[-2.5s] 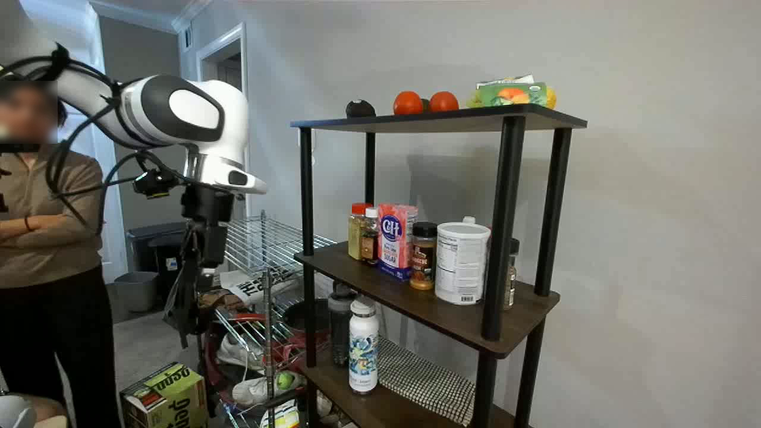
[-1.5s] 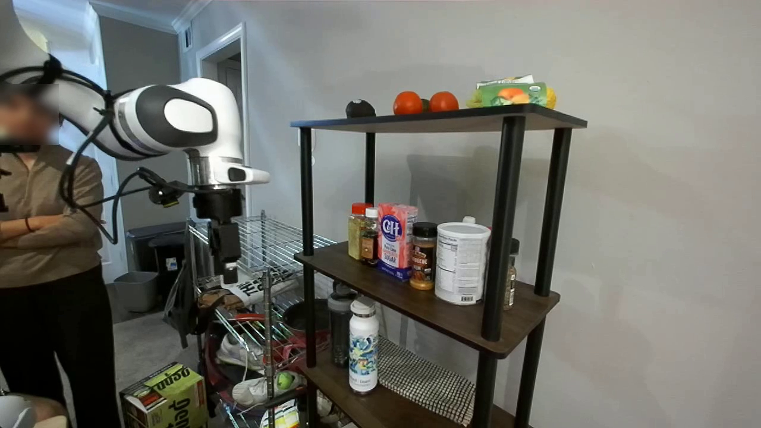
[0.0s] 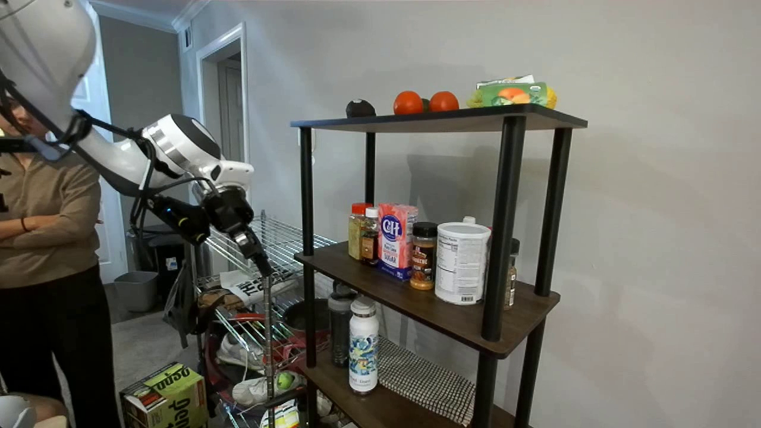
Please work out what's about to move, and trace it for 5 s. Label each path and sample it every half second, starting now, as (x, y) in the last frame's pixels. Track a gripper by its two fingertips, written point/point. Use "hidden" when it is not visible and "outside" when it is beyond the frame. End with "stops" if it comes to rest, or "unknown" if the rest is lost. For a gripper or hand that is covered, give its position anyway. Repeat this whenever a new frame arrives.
gripper: (253, 256)/(270, 273) (253, 249)/(271, 275) (261, 242)/(281, 269) (269, 254)/(294, 269) (281, 266)/(307, 270) (296, 264)/(319, 263) (306, 244)/(325, 242) (306, 244)/(325, 241) (311, 240)/(329, 237) (329, 228)/(344, 223) (341, 238)/(359, 231)

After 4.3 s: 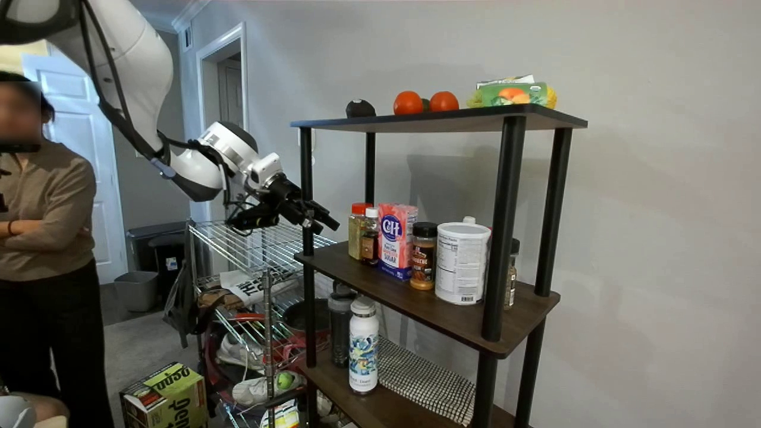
gripper: (322, 231)/(338, 227) (336, 234)/(353, 228) (343, 238)/(361, 230) (351, 229)/(365, 221) (363, 209)/(374, 202) (366, 213)/(375, 205) (370, 218)/(381, 205) (386, 228)/(396, 209) (391, 225)/(399, 205) (392, 222)/(399, 202) (389, 228)/(397, 208)

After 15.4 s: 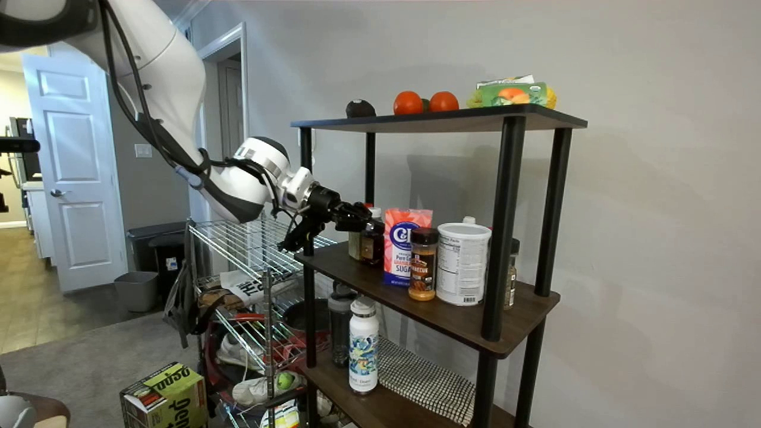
gripper: (385, 229)/(385, 229) (378, 229)/(378, 229) (371, 232)/(375, 227) (372, 235)/(382, 224) (371, 236)/(384, 222) (377, 231)/(390, 218) (384, 230)/(396, 217) (394, 230)/(402, 221) (398, 229)/(403, 224) (397, 229)/(401, 224) (392, 227)/(396, 222)

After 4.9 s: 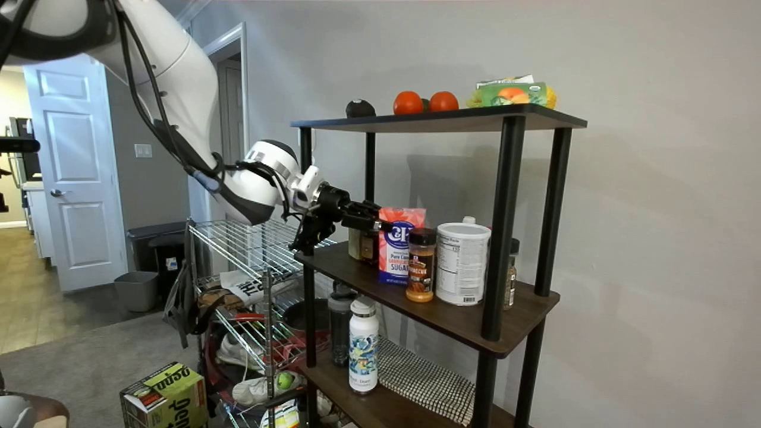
pink and blue sugar box: (401, 246) (395, 245) (386, 244) (374, 244) (357, 244) (338, 247) (312, 257) (286, 268) (267, 267) (258, 259) (258, 247)
gripper: (393, 228)/(397, 223) (388, 226)/(391, 221) (377, 225)/(381, 221) (364, 224)/(368, 220) (349, 224)/(353, 220) (329, 227)/(334, 222) (301, 238)/(308, 232) (272, 249)/(281, 242) (252, 249)/(262, 242) (242, 240)/(253, 233) (243, 227)/(254, 220)

